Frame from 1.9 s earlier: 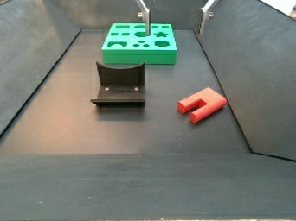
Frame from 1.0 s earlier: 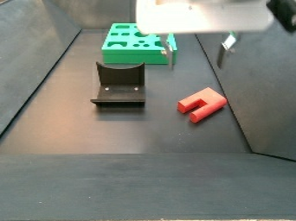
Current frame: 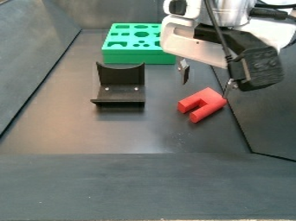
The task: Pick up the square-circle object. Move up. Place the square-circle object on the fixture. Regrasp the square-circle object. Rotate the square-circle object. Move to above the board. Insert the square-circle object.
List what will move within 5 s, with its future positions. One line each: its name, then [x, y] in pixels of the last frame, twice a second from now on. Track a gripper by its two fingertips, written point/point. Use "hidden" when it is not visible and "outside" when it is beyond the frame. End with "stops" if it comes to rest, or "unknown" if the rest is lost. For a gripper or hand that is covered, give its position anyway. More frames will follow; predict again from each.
red square-circle peg: [203, 103] [203, 103] [203, 103] [201, 102] [201, 102] [200, 102] [200, 91] [204, 73] [209, 52] [206, 34] [186, 28]
gripper: [186, 84]/[221, 95] [186, 88]/[218, 103] [185, 97]/[214, 112] [194, 102]/[206, 109] [192, 102]/[205, 109] [193, 103]/[206, 110] [194, 91]/[208, 98] [197, 74]/[212, 81] [202, 53]/[219, 60] [202, 33]/[220, 39] [176, 31]/[194, 34]

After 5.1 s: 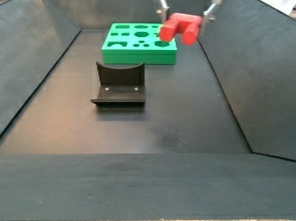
red square-circle peg: [181, 27] [160, 27] [141, 22] [125, 17] [118, 18] [120, 34] [120, 63] [119, 79] stops
gripper: [172, 31]/[190, 34] [151, 31]/[168, 32] [131, 26]/[149, 28] [116, 21]/[134, 23] [109, 20]/[127, 21] [111, 35]/[128, 35] [112, 66]/[127, 65] [103, 76]/[135, 75] [98, 57]/[133, 57] [95, 32]/[133, 31] [97, 6]/[135, 4]

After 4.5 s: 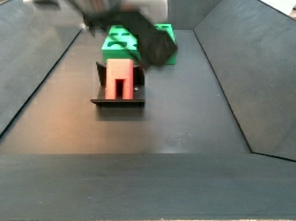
gripper: [95, 32]/[133, 31] [97, 6]/[135, 4] [96, 8]/[135, 5] [96, 10]/[135, 6] [97, 9]/[137, 6] [96, 7]/[138, 5] [96, 6]/[138, 3] [101, 31]/[140, 27] [104, 57]/[140, 54] [105, 74]/[139, 71] [105, 75]/[138, 72]

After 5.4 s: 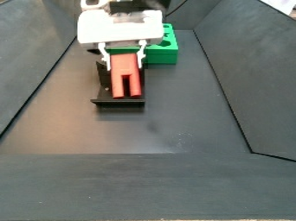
red square-circle peg: [125, 75] [146, 50] [167, 25] [185, 7] [190, 4] [188, 7] [190, 8] [193, 9] stops
gripper: [118, 72]/[134, 70] [133, 53]/[150, 52] [154, 25]/[173, 24] outside outside outside outside outside outside outside outside

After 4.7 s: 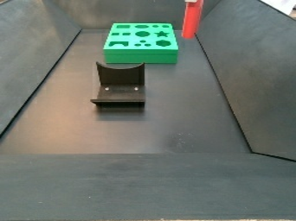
red square-circle peg: [193, 10] [194, 10] [194, 10] [194, 10] [193, 16] [190, 37] [186, 58] [183, 74] stops
gripper: outside outside outside outside [203, 3]/[184, 3] [197, 34]/[180, 34] [192, 57]/[176, 57] [189, 70]/[174, 70] [197, 70]/[165, 70] [201, 52]/[166, 51] [203, 42]/[169, 45]

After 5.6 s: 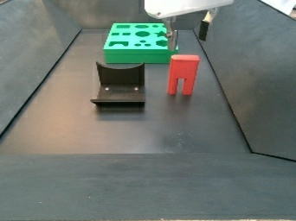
gripper: [199, 40]/[173, 49] [194, 38]/[179, 51] [188, 37]/[185, 52] [182, 37]/[192, 53] [177, 37]/[198, 52] [172, 39]/[203, 51] [169, 41]/[205, 48] [168, 43]/[205, 46] [169, 51]/[205, 51] [167, 70]/[200, 70] [173, 68]/[188, 68]

